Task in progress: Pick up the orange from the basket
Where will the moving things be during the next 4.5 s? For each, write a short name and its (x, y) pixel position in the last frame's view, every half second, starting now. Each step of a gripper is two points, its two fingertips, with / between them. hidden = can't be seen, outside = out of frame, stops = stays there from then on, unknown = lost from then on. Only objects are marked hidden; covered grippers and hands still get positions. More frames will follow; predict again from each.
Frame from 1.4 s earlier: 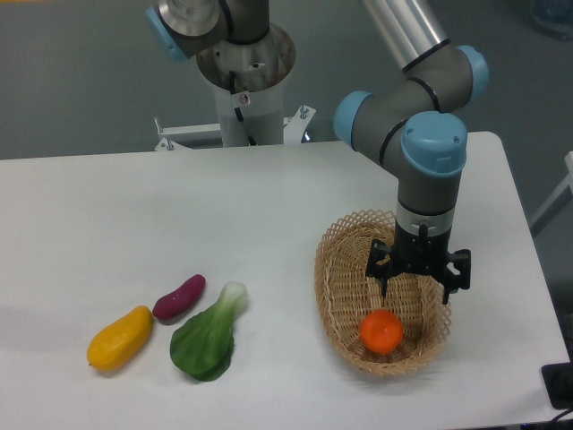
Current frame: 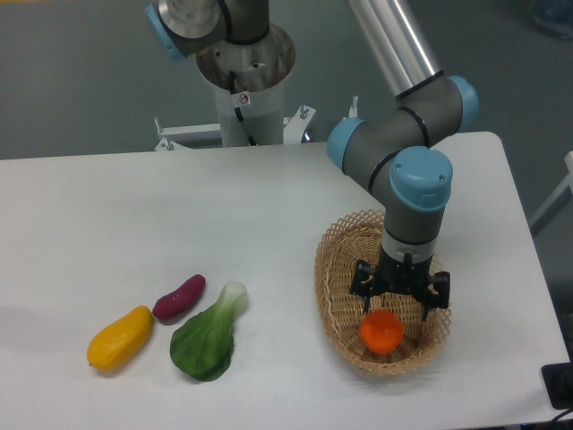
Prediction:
orange: (381, 331) (381, 331) (381, 331) (381, 331) (381, 331) (382, 333) (393, 328) (404, 302) (408, 278) (410, 258)
gripper: (420, 316)/(368, 307) (406, 323)/(356, 313) (408, 327)/(358, 317) (404, 328)/(355, 318) (407, 333)/(360, 325) (404, 334)/(361, 326) (402, 332)/(368, 326) (429, 302)/(391, 294) (429, 279)/(389, 270) (430, 262)/(392, 250)

